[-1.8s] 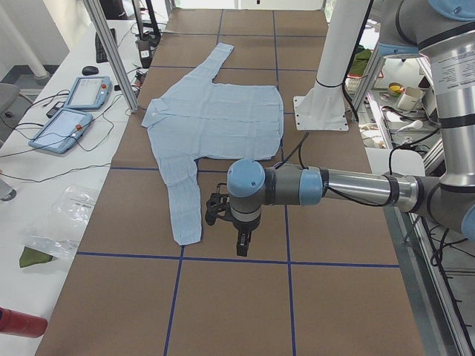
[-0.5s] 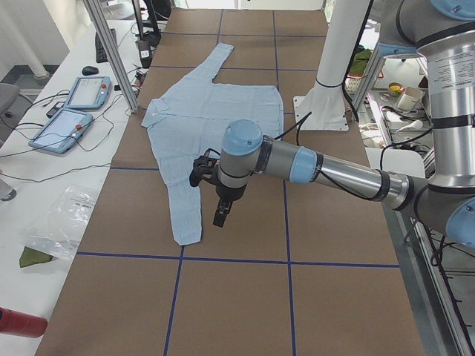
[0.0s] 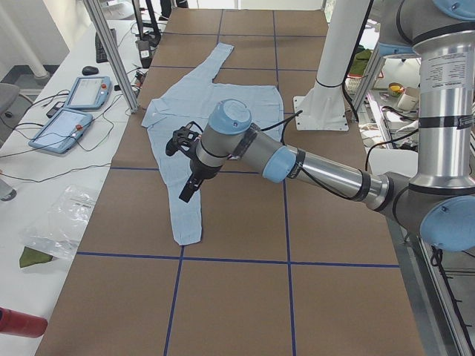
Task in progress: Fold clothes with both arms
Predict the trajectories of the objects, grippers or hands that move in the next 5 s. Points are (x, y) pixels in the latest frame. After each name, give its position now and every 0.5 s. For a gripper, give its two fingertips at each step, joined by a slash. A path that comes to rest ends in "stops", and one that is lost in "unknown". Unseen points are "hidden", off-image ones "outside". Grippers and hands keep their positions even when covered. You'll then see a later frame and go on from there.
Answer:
robot's right gripper: outside (237, 7)/(235, 0) (229, 24)/(227, 19) (221, 39)/(220, 34) (220, 44)/(219, 39) (221, 46)/(220, 41) (220, 45)/(220, 44) (217, 43)/(217, 42) (212, 40)/(212, 40) (204, 58)/(204, 58) (197, 72)/(197, 72)

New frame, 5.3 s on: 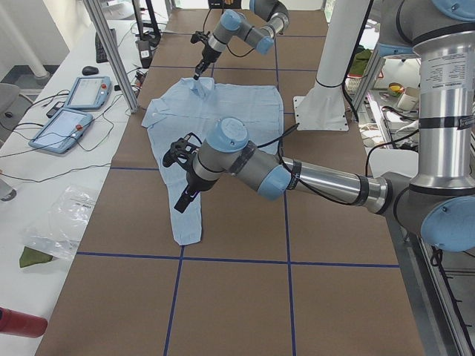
robot's left gripper: (180, 208)/(196, 187) (180, 209)/(196, 187) (180, 209)/(196, 187) (180, 209)/(195, 188) (177, 205)/(196, 187) (184, 222)/(201, 204) (194, 233)/(205, 215) (187, 234)/(193, 216) (187, 236)/(191, 219) (192, 238)/(196, 222) (196, 241)/(201, 225)
robot's right gripper: (195, 79)/(195, 79) (193, 93)/(193, 93) (186, 100)/(189, 97) (184, 102)/(192, 95) (189, 80)/(197, 71) (207, 44)/(209, 36) (220, 26)/(218, 20) (227, 18)/(225, 13) stops

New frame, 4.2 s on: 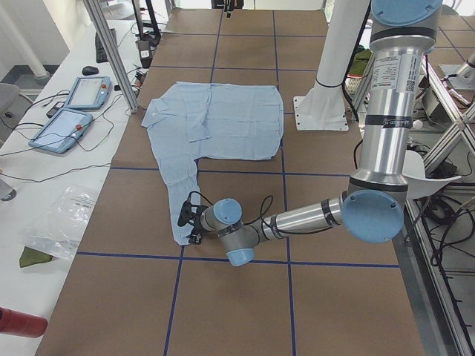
light blue shirt: (208, 133) (208, 133) (208, 133) (208, 133) (208, 132) (208, 130) (209, 128) (211, 125) (212, 123) stops
robot's left gripper: (189, 237)/(194, 220) (194, 240)/(198, 224) (197, 241)/(201, 226) (197, 240)/(201, 227) (199, 235)/(200, 231) (199, 224)/(199, 224) (196, 184)/(196, 184) (184, 140)/(184, 140) (189, 98)/(189, 98) (198, 83)/(198, 83) (207, 87)/(208, 83)

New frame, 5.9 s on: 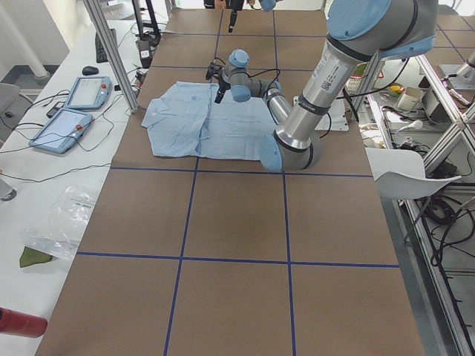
robot's left gripper: (216, 102)/(221, 88) (230, 114)/(236, 100) (245, 141)/(249, 126) (260, 157)/(261, 143) (266, 160)/(266, 153) (267, 159)/(267, 154) (268, 158)/(268, 156) (269, 155)/(269, 155) (268, 152)/(268, 152) stops
robot's right gripper: (230, 32)/(230, 28) (246, 58)/(247, 53) (260, 66)/(262, 60) (262, 67)/(264, 61) (262, 68)/(264, 61) (263, 68)/(264, 62) (263, 69)/(264, 62) (264, 70)/(266, 64) (267, 75)/(268, 69) (269, 81)/(270, 76) (270, 87)/(272, 82)

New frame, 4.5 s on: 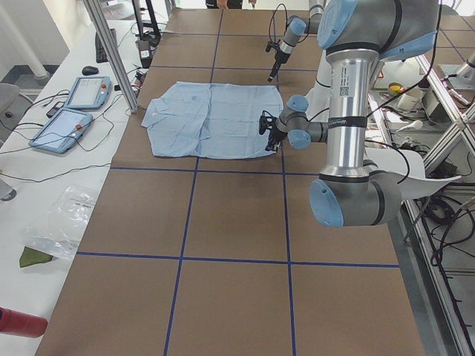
light blue shirt: (214, 121) (214, 121) (214, 121) (214, 121) (214, 121) (222, 117) (234, 112) (239, 114) (234, 117) (229, 119) (228, 119)
robot's left gripper: (267, 150)/(267, 150) (267, 150)/(267, 149) (266, 150)/(266, 150) (266, 150)/(266, 150) (266, 150)/(266, 150) (271, 136)/(271, 136) (295, 95)/(295, 95) (294, 95)/(294, 95) (259, 102)/(259, 102) (229, 108)/(229, 108) (212, 127)/(212, 127)
robot's right gripper: (269, 81)/(271, 76) (270, 87)/(272, 82) (272, 88)/(273, 84) (273, 88)/(274, 85) (273, 86)/(273, 86) (274, 72)/(274, 72) (286, 51)/(286, 51) (283, 48)/(283, 48) (263, 51)/(263, 51) (239, 56)/(239, 56) (224, 71)/(224, 71)

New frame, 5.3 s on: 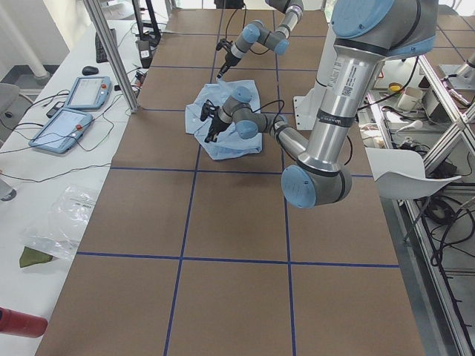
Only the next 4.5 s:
robot's left gripper: (206, 141)/(206, 141) (200, 142)/(200, 142) (199, 141)/(199, 141) (199, 145)/(199, 144) (201, 152)/(207, 142) (225, 152)/(230, 137) (245, 151)/(248, 136) (251, 150)/(252, 142) (253, 151)/(254, 142) (252, 148)/(253, 146)
robot's right gripper: (219, 77)/(219, 77) (212, 72)/(212, 72) (211, 71)/(211, 71) (211, 72)/(211, 72) (211, 70)/(216, 63) stops

